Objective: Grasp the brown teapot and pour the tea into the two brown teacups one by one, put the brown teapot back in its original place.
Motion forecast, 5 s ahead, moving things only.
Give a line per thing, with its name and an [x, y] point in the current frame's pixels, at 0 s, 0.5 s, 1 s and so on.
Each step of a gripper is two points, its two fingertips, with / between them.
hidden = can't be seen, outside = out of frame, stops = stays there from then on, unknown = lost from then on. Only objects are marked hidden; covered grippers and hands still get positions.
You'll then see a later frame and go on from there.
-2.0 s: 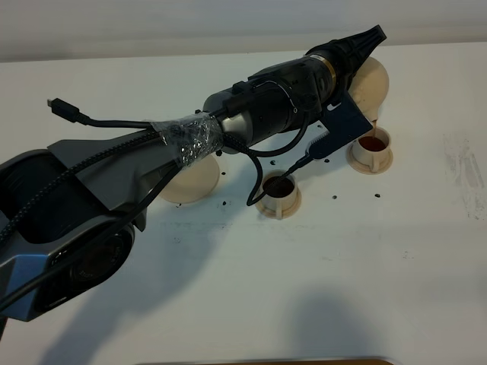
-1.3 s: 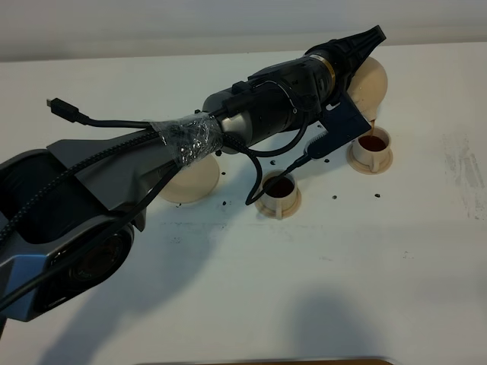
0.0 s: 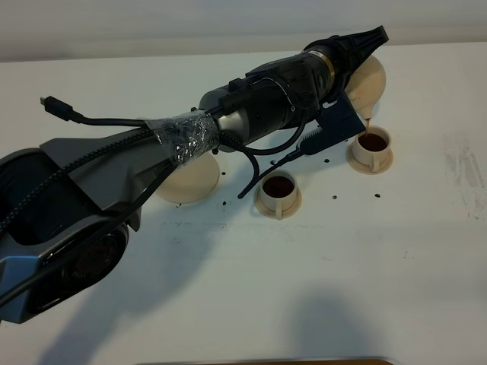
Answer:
brown teapot: [358, 84] [363, 87] [359, 87] [338, 94] [317, 100] [309, 110] [307, 125] [295, 126] [270, 104] [218, 121] [194, 144]
black robot gripper: [348, 52]/[356, 49] [353, 55]/[360, 52] [348, 56]/[355, 52] [320, 80]/[326, 81] [291, 105]/[297, 109] [281, 124]/[287, 130] [280, 140]/[287, 146] [268, 142]/[275, 147] [243, 124]/[250, 129] [193, 142]/[201, 146] [171, 165]/[179, 168]

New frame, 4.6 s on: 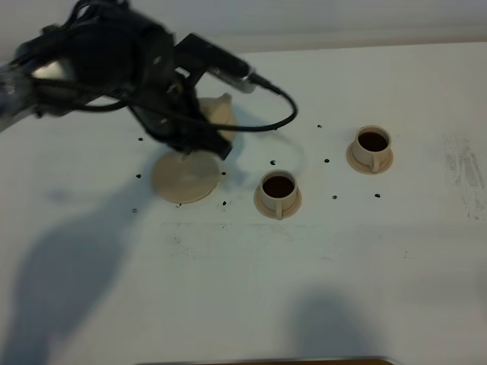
brown teapot: [206, 127] [191, 148] [177, 169] stops
black robot gripper: [181, 148]/[189, 152] [168, 169]/[177, 172] [155, 189]/[164, 192] [161, 188]/[172, 190] [156, 179]/[178, 185] [58, 161]/[69, 167] outside outside outside outside outside

